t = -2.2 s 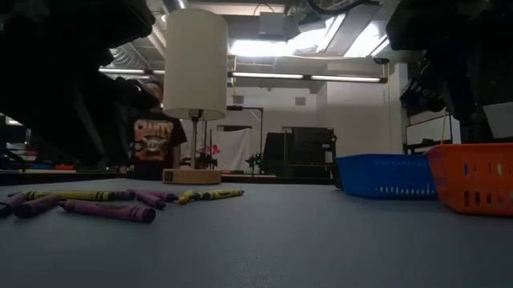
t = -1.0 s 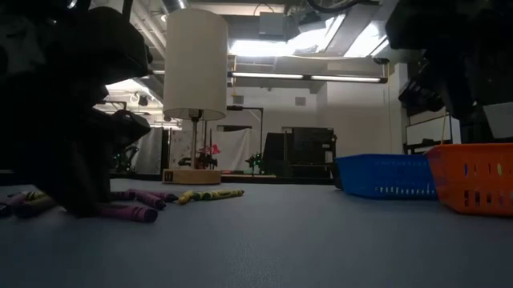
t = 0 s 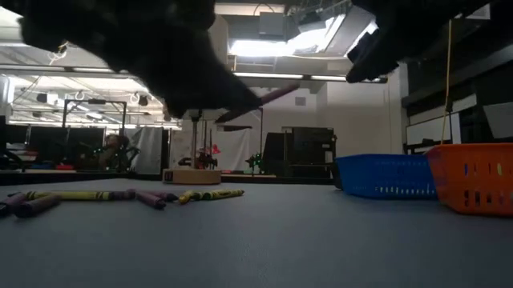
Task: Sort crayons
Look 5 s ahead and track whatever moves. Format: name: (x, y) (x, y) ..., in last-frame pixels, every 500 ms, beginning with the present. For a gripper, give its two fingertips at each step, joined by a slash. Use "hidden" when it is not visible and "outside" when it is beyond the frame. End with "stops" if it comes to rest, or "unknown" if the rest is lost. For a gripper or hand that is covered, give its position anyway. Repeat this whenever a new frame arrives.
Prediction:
purple crayon: (258, 102) (285, 67) (292, 30) (291, 29) (289, 32) (289, 32) (289, 31) (289, 30) (289, 30) (289, 30) (316, 38)
robot's left gripper: (254, 108)/(255, 108) (285, 70)/(286, 69) (293, 28)/(294, 27) (293, 28)/(294, 27) (293, 30)/(293, 29) (293, 30)/(293, 29) (293, 30)/(293, 29) (293, 30)/(293, 29) (293, 29)/(294, 29) (292, 36)/(295, 27) (286, 68)/(292, 57)
robot's right gripper: (361, 65)/(351, 74) (338, 49)/(332, 58) outside/(305, 11) (299, 9)/(297, 18) (293, 16)/(292, 18) (293, 13)/(292, 17) (292, 12)/(291, 16) (291, 10)/(290, 14) (290, 7)/(289, 11) (289, 4)/(289, 8) (315, 21)/(313, 25)

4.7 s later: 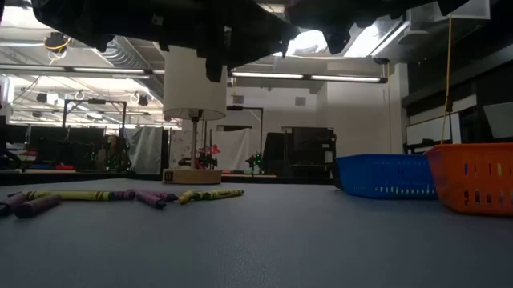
purple crayon: (289, 30) (372, 50) (467, 78) (482, 124) (484, 198) stops
yellow crayon: (187, 197) (187, 197) (187, 197) (187, 197) (187, 197) (187, 197) (187, 197) (187, 197) (180, 197) (167, 196) (174, 182)
purple crayon: (112, 195) (112, 195) (112, 195) (112, 195) (112, 195) (112, 195) (112, 195) (112, 195) (112, 195) (99, 194) (91, 193)
purple crayon: (149, 199) (149, 199) (149, 199) (149, 199) (149, 199) (149, 199) (149, 199) (149, 199) (147, 199) (118, 199) (101, 198)
robot's left gripper: (290, 45)/(296, 33) (285, 73)/(291, 63) (284, 79)/(289, 69) (277, 93)/(282, 84) (242, 119)/(247, 113) (192, 143)/(202, 136) (183, 177)/(195, 174) (186, 194)/(199, 192) (177, 202)/(190, 202) (183, 202)/(186, 202) (189, 198)/(190, 198)
robot's right gripper: (290, 7)/(289, 11) (355, 33)/(352, 37) (486, 81)/(481, 86) (487, 81)/(482, 86) (490, 77)/(475, 93) (489, 75)/(468, 97) stops

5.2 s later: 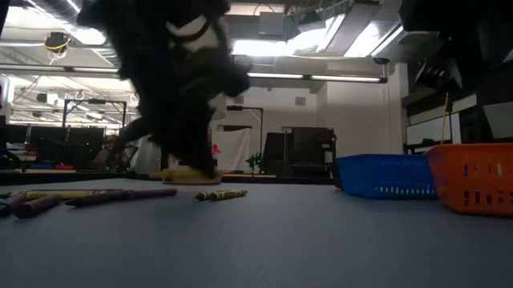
yellow crayon: (181, 174) (286, 90) (342, 72) (367, 106) hidden hidden hidden hidden hidden hidden hidden
robot's left gripper: (205, 180)/(205, 180) (309, 84)/(310, 83) (351, 55)/(351, 55) (378, 93)/(379, 92) (374, 116)/(379, 114) (372, 116)/(382, 113) (358, 122)/(366, 119) (324, 60)/(328, 55) (246, 39)/(249, 34) (194, 65)/(198, 60) (172, 99)/(176, 97)
robot's right gripper: (500, 57)/(476, 83) outside/(465, 28) outside/(451, 25) outside/(450, 26) (459, 7)/(440, 31) (458, 8)/(440, 32) (456, 10)/(438, 33) (416, 32)/(405, 46) (349, 56)/(340, 62) (295, 108)/(287, 107) (250, 127)/(242, 127)

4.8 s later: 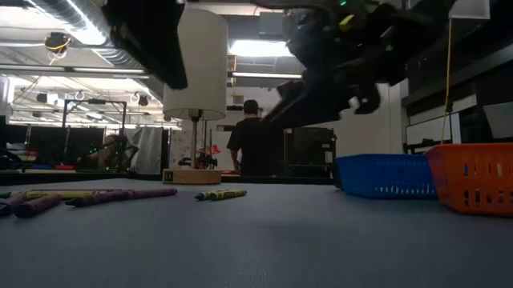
green crayon: (228, 195) (228, 195) (228, 195) (227, 195) (230, 195) (257, 168) (306, 129) (343, 127) (379, 126) hidden hidden
green crayon: (213, 194) (213, 194) (213, 194) (211, 194) (202, 193) (191, 192) stops
robot's left gripper: (177, 90)/(181, 87) (172, 100)/(176, 98) (173, 100)/(178, 97) (173, 99)/(178, 97) (173, 99)/(178, 97) (173, 100)/(177, 97) (175, 99)/(179, 97) (180, 103)/(185, 101) (131, 124)/(133, 124) (79, 172)/(77, 174) (71, 192)/(69, 195)
robot's right gripper: (271, 119)/(262, 120) (232, 153)/(224, 151) (239, 195)/(231, 190) (245, 201)/(237, 196) (244, 201)/(243, 200) (267, 177)/(265, 176) (328, 108)/(326, 109) (396, 110)/(394, 111) (397, 116)/(395, 116) (407, 116)/(400, 118) (405, 114)/(392, 118)

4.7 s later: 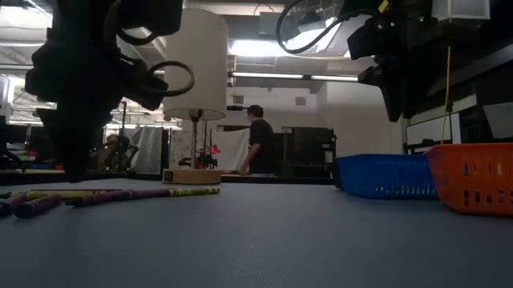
purple crayon: (91, 193) (90, 192) (89, 192) (129, 171) (232, 118) (293, 68) (306, 50) (305, 52) stops
robot's left gripper: (76, 177)/(74, 180) (69, 198)/(67, 202) (73, 202)/(72, 202) (110, 191)/(110, 191) (224, 138)/(224, 138) (305, 58)/(305, 58) (309, 50)/(309, 49) (305, 58)/(305, 57) stops
robot's right gripper: (408, 115)/(397, 118) (405, 114)/(392, 118) (394, 112)/(383, 116) (360, 102)/(352, 106) (326, 82)/(320, 87) (318, 59)/(310, 68) (312, 40)/(302, 53) (318, 43)/(307, 56) (314, 39)/(304, 52) (311, 27)/(300, 41) (309, 31)/(303, 39)

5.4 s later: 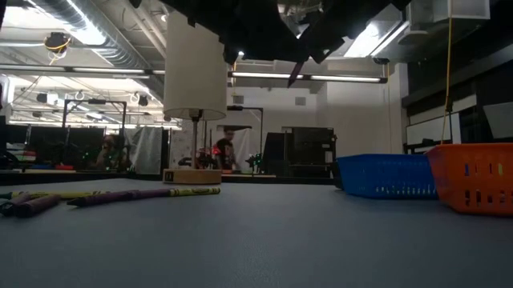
green crayon: (190, 192) (190, 192) (190, 192) (190, 192) (190, 192) (190, 192) (190, 192) (190, 192) (190, 192) (207, 193) (233, 196)
robot's left gripper: (305, 59)/(307, 57) (304, 62)/(312, 54) (304, 62)/(312, 54) (302, 65)/(310, 57) (248, 124)/(256, 118) (169, 162)/(173, 162) (154, 182)/(157, 186) (154, 192)/(158, 196) (153, 199)/(156, 205) (151, 204)/(152, 206) (159, 198)/(159, 198)
robot's right gripper: (307, 34)/(305, 36) (366, 70)/(364, 72) (491, 59)/(486, 64) (511, 79)/(486, 90) outside/(478, 93) outside/(478, 93) outside/(477, 93) outside/(477, 93) outside/(477, 92) outside/(496, 69) (497, 6)/(460, 27)

